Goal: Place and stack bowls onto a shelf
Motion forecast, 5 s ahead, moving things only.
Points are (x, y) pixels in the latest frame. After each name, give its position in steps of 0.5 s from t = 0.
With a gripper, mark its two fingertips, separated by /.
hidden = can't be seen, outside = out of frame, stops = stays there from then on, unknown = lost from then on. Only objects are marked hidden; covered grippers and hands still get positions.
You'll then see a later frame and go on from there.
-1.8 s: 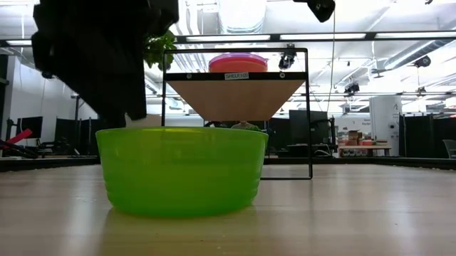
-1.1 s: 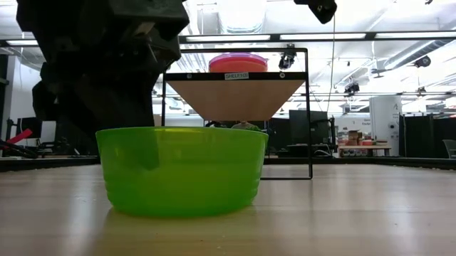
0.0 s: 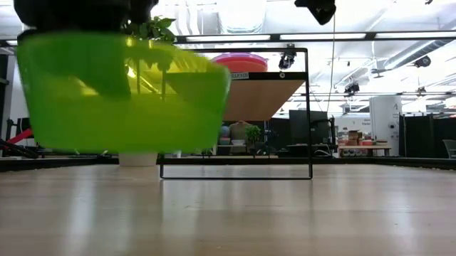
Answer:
green plastic bowl: (123, 95) (141, 25) (150, 10) (174, 7) (201, 4) (228, 1) (238, 6) (237, 23) (235, 39) (236, 51) (237, 62)
robot's left gripper: (123, 101)/(123, 101) (138, 28)/(138, 28) (143, 20)/(143, 20) (169, 20)/(169, 20) (181, 22)/(181, 22) outside outside (222, 27)/(222, 27) (222, 35)/(222, 35) (225, 45)/(227, 44) (227, 40)/(229, 38)
robot's right gripper: outside/(297, 4) outside outside outside outside/(310, 1) outside outside stops

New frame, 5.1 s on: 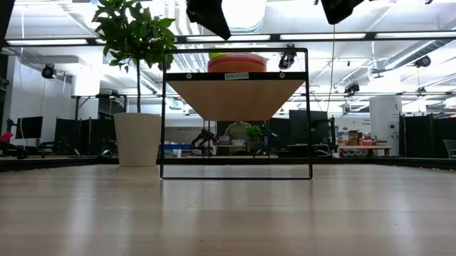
robot's left gripper: (227, 39)/(229, 37) (223, 50)/(225, 48) (223, 55)/(225, 53) (214, 5)/(214, 0) (161, 1)/outside (120, 26)/(116, 21) (105, 38)/(100, 32) (106, 48)/(101, 42) (109, 63)/(105, 56) stops
robot's right gripper: outside outside outside outside (324, 16)/(319, 19) (322, 25)/(317, 29) (324, 39)/(319, 43) (329, 59)/(325, 62) (339, 68)/(335, 71) (348, 57)/(343, 59) (360, 57)/(355, 59)

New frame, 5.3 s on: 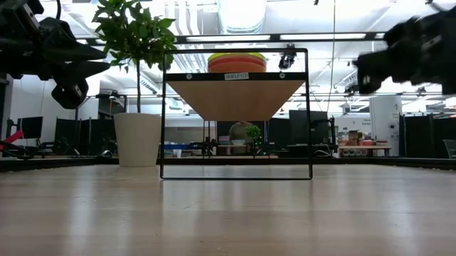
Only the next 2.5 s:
robot's right gripper: (357, 64)/(353, 67) (361, 87)/(357, 91) (352, 90)/(349, 91) (366, 68)/(362, 68) (365, 72)/(361, 73) (365, 72)/(361, 73)

